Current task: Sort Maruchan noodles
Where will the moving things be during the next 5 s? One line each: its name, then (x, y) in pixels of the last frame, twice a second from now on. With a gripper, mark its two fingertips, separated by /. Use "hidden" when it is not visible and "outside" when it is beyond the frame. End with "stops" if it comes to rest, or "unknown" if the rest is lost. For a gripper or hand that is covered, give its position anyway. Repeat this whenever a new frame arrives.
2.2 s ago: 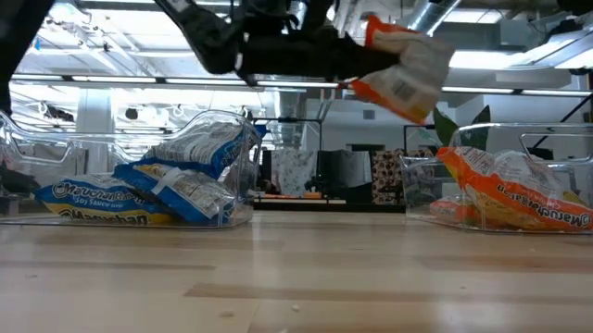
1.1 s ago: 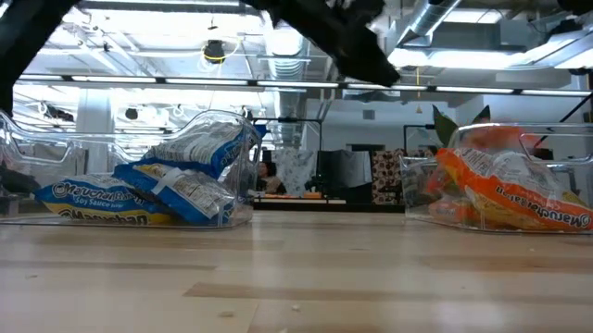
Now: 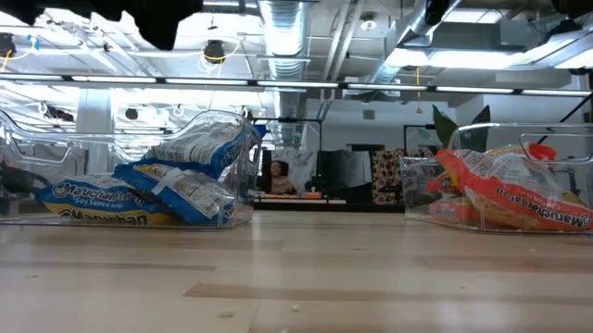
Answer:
red Maruchan beef ramen packet: hidden hidden hidden hidden hidden (137, 228) (235, 228) (294, 228) (353, 227) (388, 227) (388, 227)
robot's left gripper: (202, 5)/outside outside (189, 22)/outside (189, 22)/outside (189, 25)/outside (186, 32)/(158, 2) (184, 40)/(155, 10) (181, 46)/(153, 16) stops
robot's right gripper: outside outside outside outside outside (276, 253)/(276, 253) (376, 258)/(375, 258) (450, 234)/(450, 234) (392, 121)/(389, 121) (393, 164)/(384, 163) (406, 160)/(391, 173)

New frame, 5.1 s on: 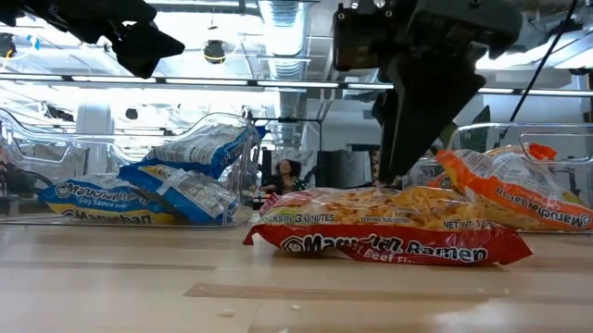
red Maruchan beef ramen packet: (388, 227) (361, 227) (320, 168) (279, 109) (246, 62) hidden hidden hidden hidden hidden hidden
robot's left gripper: (182, 46)/(154, 15) (182, 46)/(154, 16) (182, 43)/(155, 13) (185, 34)/(157, 2) outside outside outside outside (192, 8)/outside (153, 62)/(153, 62) (148, 75)/(148, 75)
robot's right gripper: (399, 169)/(387, 178) (392, 232)/(376, 227) (370, 220)/(370, 220) (313, 37)/(313, 37) (261, 66)/(261, 66) (224, 109)/(226, 110) (229, 86)/(243, 93) (302, 92)/(310, 96) (360, 37)/(362, 49) (436, 47)/(436, 47) (474, 67)/(474, 67)

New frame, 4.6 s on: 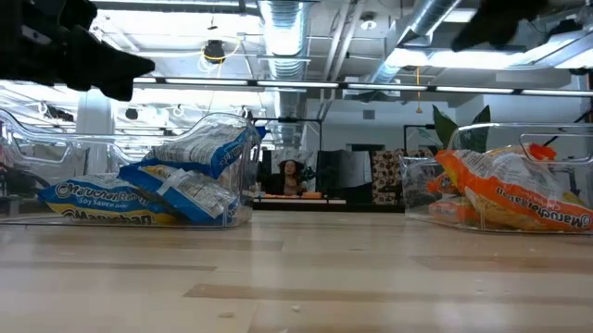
robot's left gripper: (152, 63)/(152, 63) (149, 76)/(149, 76) (138, 90)/(138, 90) (131, 98)/(131, 98) (146, 114)/(146, 114) stops
robot's right gripper: (452, 47)/(452, 48) (470, 70)/(470, 70) (461, 80)/(461, 80) (464, 126)/(463, 127) (472, 149)/(472, 150) stops

